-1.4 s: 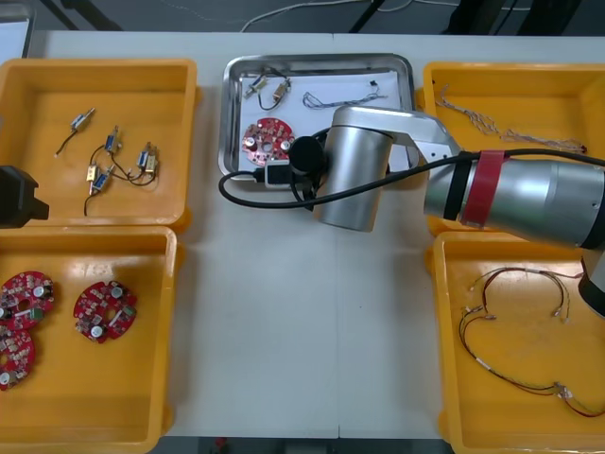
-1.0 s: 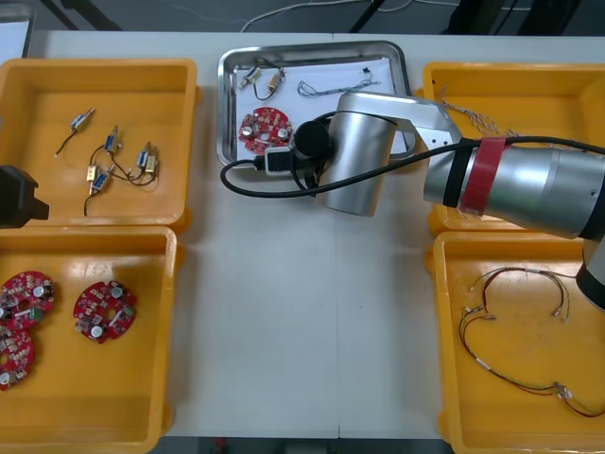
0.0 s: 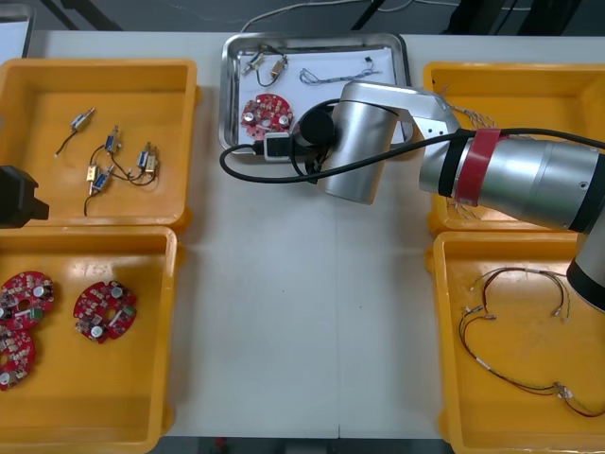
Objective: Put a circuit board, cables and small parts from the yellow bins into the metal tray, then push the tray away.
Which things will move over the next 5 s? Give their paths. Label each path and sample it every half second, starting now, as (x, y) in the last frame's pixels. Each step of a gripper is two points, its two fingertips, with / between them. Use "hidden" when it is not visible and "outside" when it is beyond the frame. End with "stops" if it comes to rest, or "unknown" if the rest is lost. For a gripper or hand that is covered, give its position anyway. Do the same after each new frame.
robot's right gripper: (321, 162)/(321, 134) (329, 166)/(327, 137) (341, 170)/(347, 139) (365, 175)/(386, 147) (416, 185)/(447, 169) (483, 215)/(519, 210) (540, 240)/(578, 243) (578, 260)/outside stops

